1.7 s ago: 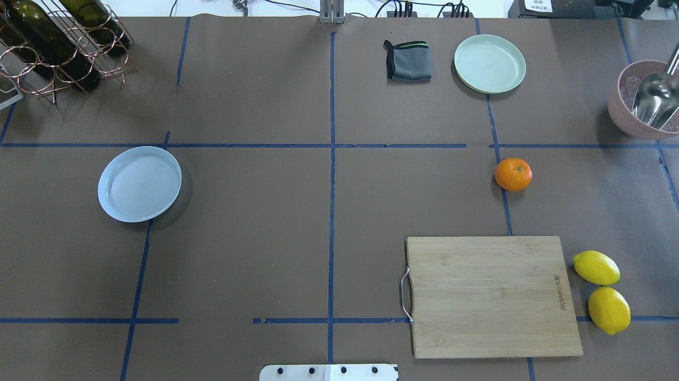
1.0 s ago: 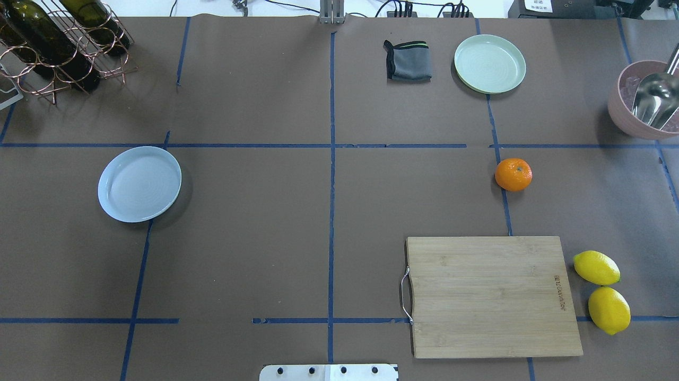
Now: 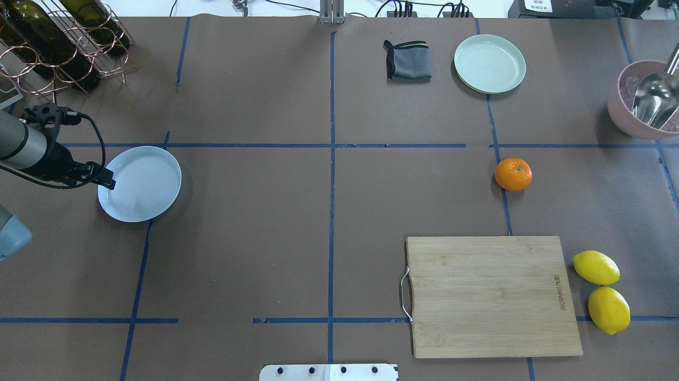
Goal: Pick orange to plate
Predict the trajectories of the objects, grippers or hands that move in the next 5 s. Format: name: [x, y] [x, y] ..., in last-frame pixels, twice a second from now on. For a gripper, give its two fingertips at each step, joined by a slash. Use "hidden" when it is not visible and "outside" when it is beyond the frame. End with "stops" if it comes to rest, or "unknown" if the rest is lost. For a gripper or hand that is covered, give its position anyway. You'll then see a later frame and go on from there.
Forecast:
light blue plate: [140, 184] [140, 184] [191, 171] [249, 162] [298, 182] [340, 199] stops
robot's left gripper: [79, 183]/[114, 186] [89, 185]/[118, 187] [119, 182]/[122, 182] [222, 167]/[223, 167] [298, 191]/[299, 191] [302, 206]/[303, 206] [290, 204]/[311, 199] [280, 201]/[314, 192] stops
robot's right gripper: outside outside outside outside [675, 150]/outside [626, 157]/[656, 147] [552, 158]/[587, 155] [510, 167]/[547, 164] [504, 170]/[541, 166] [502, 171]/[538, 167] [499, 174]/[534, 170]

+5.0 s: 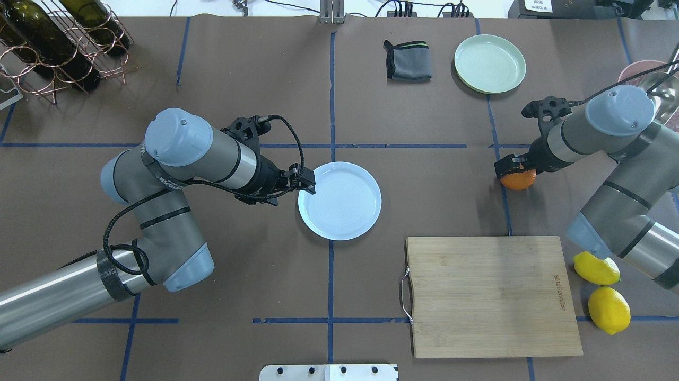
orange: [518, 174] [517, 176] [468, 162] [365, 185] [345, 190] [340, 193] stops
robot's left gripper: [278, 201]/[313, 191] [278, 200]/[313, 190] [278, 198]/[314, 187] [248, 180]/[283, 167] [230, 176]/[265, 162] [229, 176]/[264, 162] [220, 177]/[255, 166] [127, 159]/[159, 163] outside outside outside
robot's right gripper: [499, 174]/[534, 170] [499, 176]/[529, 173] [449, 162]/[479, 162] [344, 179]/[375, 186] [323, 191]/[354, 197] [320, 189]/[357, 196] [369, 166]/[410, 177] [543, 129]/[583, 134] outside outside outside

